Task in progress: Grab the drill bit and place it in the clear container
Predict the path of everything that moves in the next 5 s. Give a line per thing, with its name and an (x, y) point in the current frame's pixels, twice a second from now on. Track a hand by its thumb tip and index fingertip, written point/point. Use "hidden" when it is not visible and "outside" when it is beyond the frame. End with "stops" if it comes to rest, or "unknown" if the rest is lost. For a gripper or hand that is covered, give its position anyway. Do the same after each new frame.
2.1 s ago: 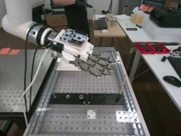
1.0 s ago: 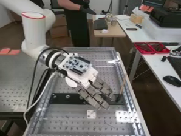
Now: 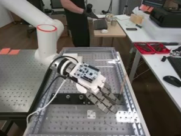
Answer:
five-fingered robot hand: (98, 98)/(108, 112) (100, 100)/(109, 115) (101, 100)/(111, 116) (102, 100)/(112, 116) (102, 99)/(113, 115) (102, 98)/(113, 115) (103, 97)/(115, 115) (104, 97)/(115, 116) stops

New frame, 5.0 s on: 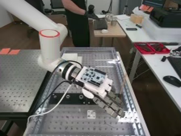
small thin drill bit: hidden hidden hidden (100, 49) (100, 46) (100, 55) (98, 59) (99, 63) stops
five-fingered robot hand: (104, 96)/(116, 117) (105, 91)/(118, 112) (102, 66)/(123, 78) (99, 47)/(121, 48) (99, 44)/(119, 44) (101, 53)/(118, 56) (100, 58)/(118, 62) (102, 54)/(119, 59) (103, 35)/(122, 36) (92, 17)/(111, 13) (81, 13)/(101, 10)

